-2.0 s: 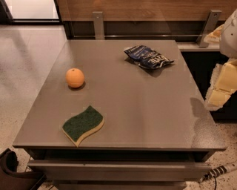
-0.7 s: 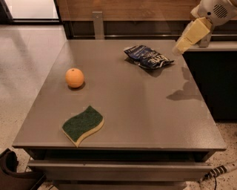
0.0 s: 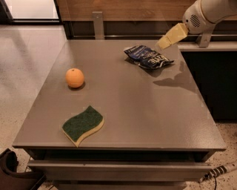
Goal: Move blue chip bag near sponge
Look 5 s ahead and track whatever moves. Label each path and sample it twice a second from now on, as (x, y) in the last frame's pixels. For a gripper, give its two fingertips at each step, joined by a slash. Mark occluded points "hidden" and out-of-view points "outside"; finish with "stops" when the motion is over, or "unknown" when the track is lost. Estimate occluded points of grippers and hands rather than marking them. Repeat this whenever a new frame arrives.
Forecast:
blue chip bag: (148, 57) (148, 57) (148, 57) (148, 57) (148, 57) (148, 57) (147, 57) (149, 52) (149, 49) stops
robot gripper with yellow fingers: (157, 48)/(184, 19) (156, 48)/(183, 19) (154, 48)/(181, 23) (153, 54)/(178, 32) (150, 57)/(173, 37) (145, 59)/(167, 40) (140, 62)/(161, 43) (140, 60)/(155, 45) (143, 58)/(149, 50) stops

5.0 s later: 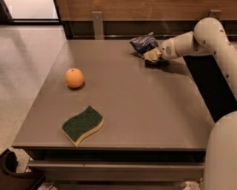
blue chip bag: (149, 49) (148, 49) (148, 49) (147, 50) (146, 50) (156, 39) (166, 30) (179, 30) (188, 35) (173, 48) (157, 61)
robot gripper with yellow fingers: (143, 57)/(147, 52) (143, 57)/(147, 52) (143, 57)/(147, 51) (143, 56)/(147, 51) (143, 56)/(147, 50) (153, 45)/(157, 38) (162, 37)/(166, 30) (175, 38)/(178, 30) (182, 44)/(185, 35) (169, 57)/(173, 47) (156, 70)/(160, 60)

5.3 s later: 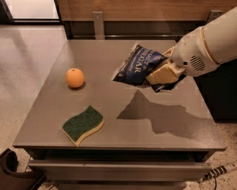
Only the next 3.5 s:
blue chip bag: (147, 69) (147, 80) (145, 91) (143, 98) (140, 98) (138, 100) hidden hidden
robot gripper with yellow fingers: (147, 79)/(152, 69) (146, 90)/(151, 79) (144, 100)/(150, 89) (142, 107)/(148, 96) (140, 107)/(145, 97) (137, 109)/(144, 97) (136, 119)/(148, 89) (136, 129)/(153, 80)

